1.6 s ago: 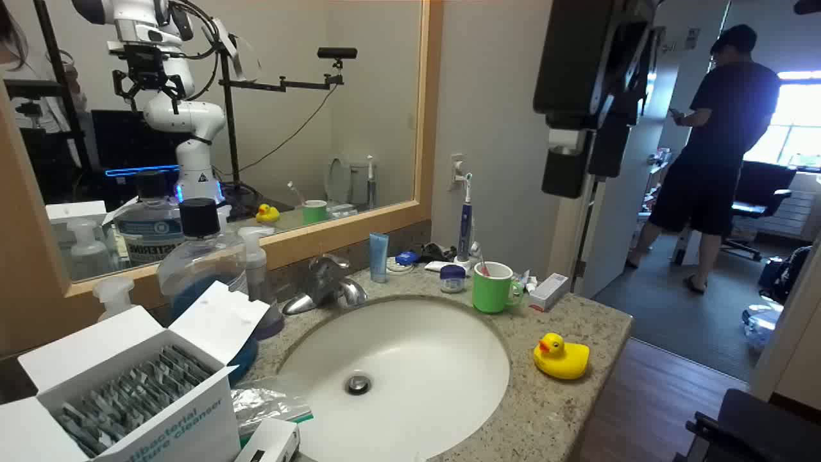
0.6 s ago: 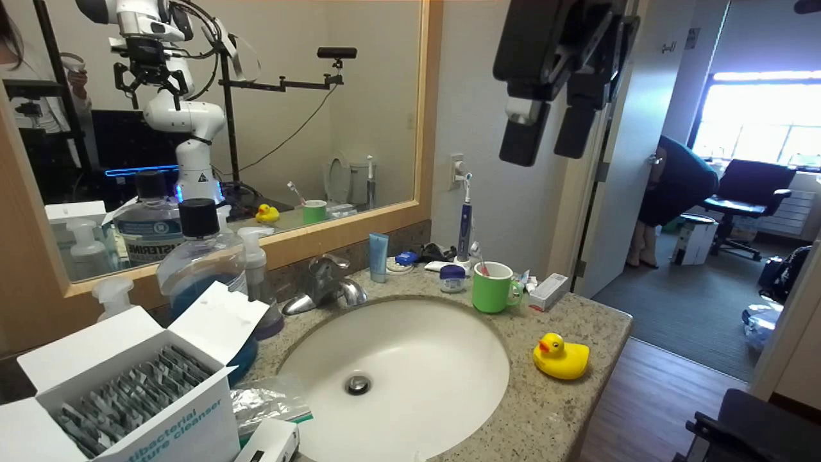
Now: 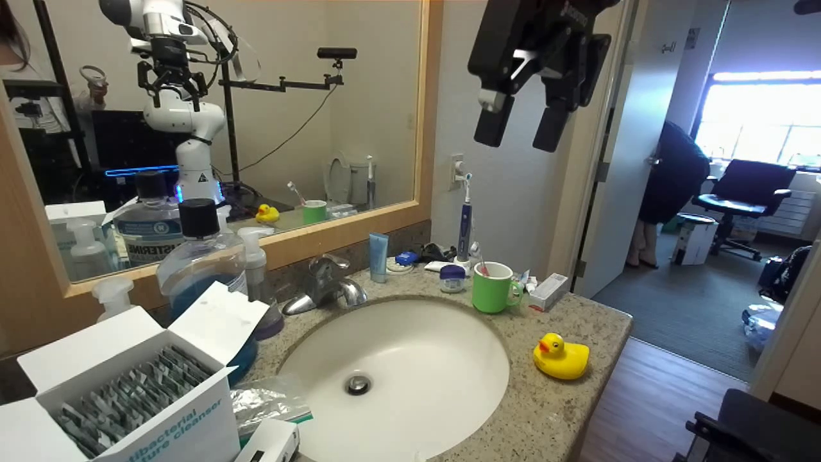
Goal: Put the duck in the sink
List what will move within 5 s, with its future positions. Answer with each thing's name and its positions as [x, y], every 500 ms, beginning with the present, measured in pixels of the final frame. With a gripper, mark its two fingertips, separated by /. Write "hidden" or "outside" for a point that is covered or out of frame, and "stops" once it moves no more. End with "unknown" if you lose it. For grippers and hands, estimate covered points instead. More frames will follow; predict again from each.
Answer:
gripper: [537, 149]/[486, 143] [543, 167]/[492, 163] [550, 189]/[502, 190] [555, 216]/[510, 223] [562, 230]/[519, 241] [566, 236]/[523, 247] [544, 232]/[499, 237] [531, 238]/[481, 239] [536, 259]/[485, 262] [550, 275]/[499, 279] [572, 304]/[523, 313]

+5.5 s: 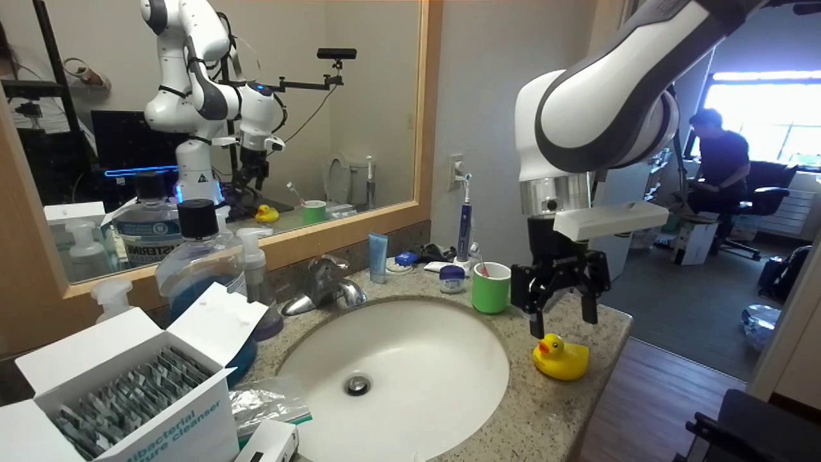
yellow rubber duck: [561, 358] [561, 358] [561, 358] [561, 358] [561, 358] [560, 358] [544, 331] [500, 289] [461, 289] [443, 309] [433, 333]
gripper: [588, 322]/[540, 335] [584, 324]/[539, 340] [559, 326]/[516, 338] [568, 335]/[526, 346] [564, 344]/[537, 352] [556, 347]/[547, 351] [542, 319]/[533, 323] [496, 278]/[487, 282] [455, 275]/[446, 279] [440, 303]/[431, 307] [428, 328]/[419, 333]

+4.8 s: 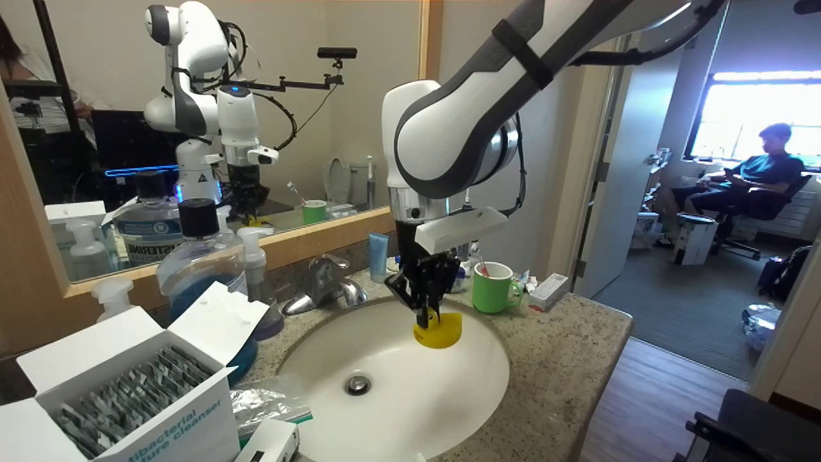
yellow rubber duck: [437, 327] [427, 343] [408, 353] [397, 360] [401, 363] [398, 366] [394, 375] [394, 387] [395, 394] stops
gripper: [433, 320]/[424, 325] [424, 336]/[414, 341] [404, 344]/[394, 348] [394, 356]/[385, 360] [403, 358]/[394, 362] [394, 357]/[384, 361] [391, 366]/[382, 370] [391, 381]/[382, 385] [391, 386]/[382, 391] [393, 392]/[384, 397] [402, 384]/[373, 399]

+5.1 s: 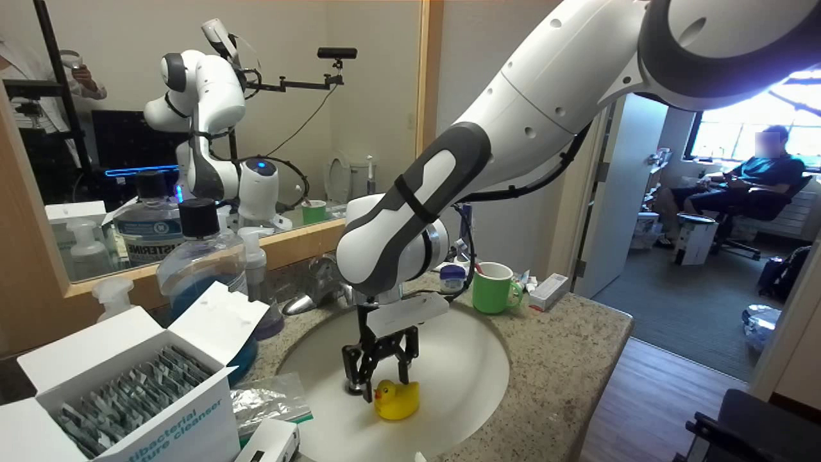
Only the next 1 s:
gripper: [404, 383]/[372, 399] [404, 376]/[365, 395] [394, 363]/[354, 381]

